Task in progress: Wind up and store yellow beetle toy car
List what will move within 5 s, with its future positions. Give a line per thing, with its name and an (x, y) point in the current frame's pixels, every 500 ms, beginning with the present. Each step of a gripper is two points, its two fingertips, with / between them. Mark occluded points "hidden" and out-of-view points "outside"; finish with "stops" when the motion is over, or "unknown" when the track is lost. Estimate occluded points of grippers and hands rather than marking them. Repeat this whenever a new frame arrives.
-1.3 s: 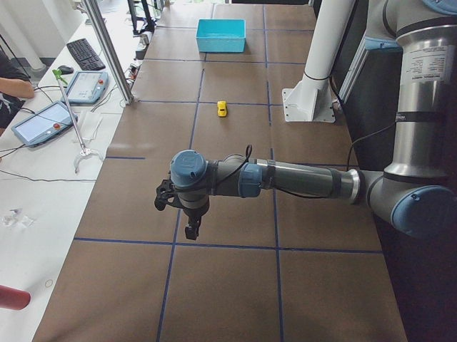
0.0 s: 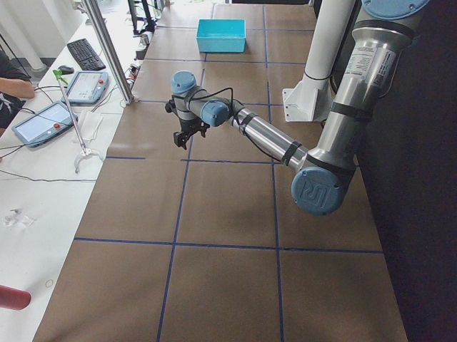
robot's left gripper: (184, 148)/(201, 137) (189, 115)/(207, 107) (210, 90)/(227, 84) (215, 92)/(231, 89) (214, 96)/(229, 93) (213, 98)/(229, 96) (212, 100)/(228, 99) (214, 103)/(228, 102) (215, 104)/(229, 103) stops

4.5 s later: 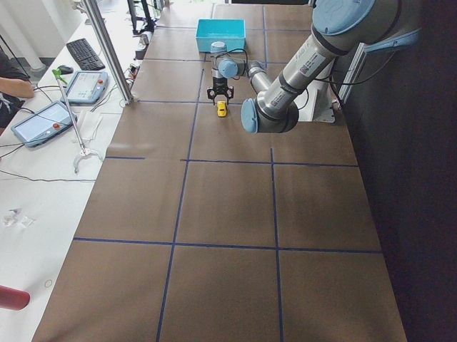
yellow beetle toy car: (222, 108) (220, 108) (222, 101) (224, 97) (226, 97) (227, 96) (227, 100) (227, 104) (228, 108) hidden hidden
robot's left gripper: (215, 104)/(228, 104) (215, 105)/(226, 105) (217, 98)/(225, 99) (224, 88)/(233, 89) (224, 90)/(233, 91) (224, 91)/(232, 92) (224, 94)/(232, 95) (224, 99)/(232, 100) (224, 104)/(233, 105) (223, 107)/(232, 108) (222, 109)/(235, 111)

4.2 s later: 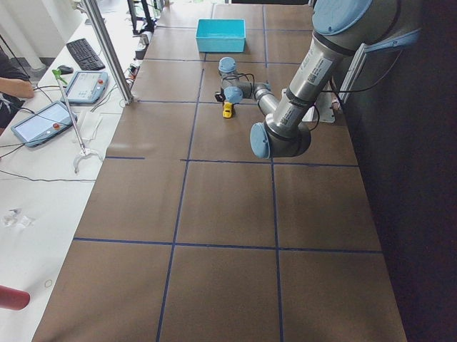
yellow beetle toy car: (228, 110) hidden hidden hidden hidden (230, 57) stops
robot's left gripper: (224, 105)/(233, 106) (223, 108)/(232, 109) (222, 109)/(236, 111) (219, 114)/(235, 116) (208, 127)/(225, 129) (197, 155)/(217, 153) (193, 191)/(214, 181) (201, 234)/(217, 214) (206, 250)/(213, 224) (209, 256)/(213, 229) (210, 257)/(214, 231)
robot's right gripper: outside outside outside outside (230, 0)/outside outside (227, 7)/(223, 1) (227, 15)/(221, 10) (227, 22)/(218, 17) (229, 29)/(217, 26) (235, 39)/(222, 38)

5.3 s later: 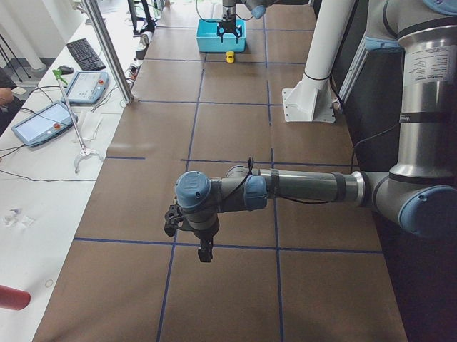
yellow beetle toy car: (230, 57) (230, 57) (230, 57) (230, 57) (230, 57) (230, 57) (230, 55) (227, 48) (225, 37) (223, 25) (221, 20)
robot's left gripper: (210, 257)/(214, 230) (208, 255)/(212, 229) (207, 252)/(212, 226) (205, 247)/(210, 221) stops
robot's right gripper: (236, 44)/(223, 44) (236, 49)/(223, 49) (237, 53)/(223, 53) (236, 54)/(223, 54) (237, 55)/(224, 55) (238, 57)/(226, 57) (234, 56)/(227, 56) (229, 48)/(223, 48) (223, 31)/(217, 31) (222, 18)/(216, 18) (224, 21)/(218, 21)

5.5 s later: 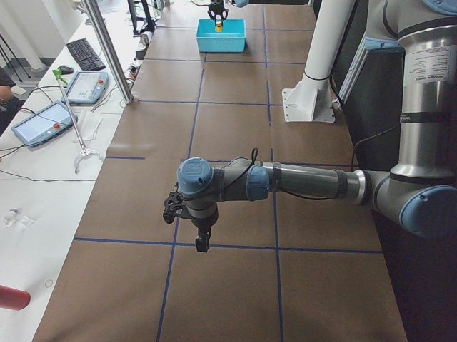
robot's left gripper: (207, 248)/(212, 221) (207, 250)/(212, 223) (208, 250)/(212, 224) (207, 249)/(212, 223) (207, 247)/(212, 221) (205, 245)/(211, 219) (205, 242)/(211, 216) (205, 238)/(210, 213) (205, 238)/(211, 212) (205, 239)/(211, 213) (206, 242)/(211, 216)
robot's right gripper: (222, 28)/(216, 28) (223, 36)/(218, 36) (225, 40)/(219, 41) (227, 39)/(217, 40) (225, 27)/(212, 26) (224, 6)/(213, 3) outside (226, 1)/outside stops

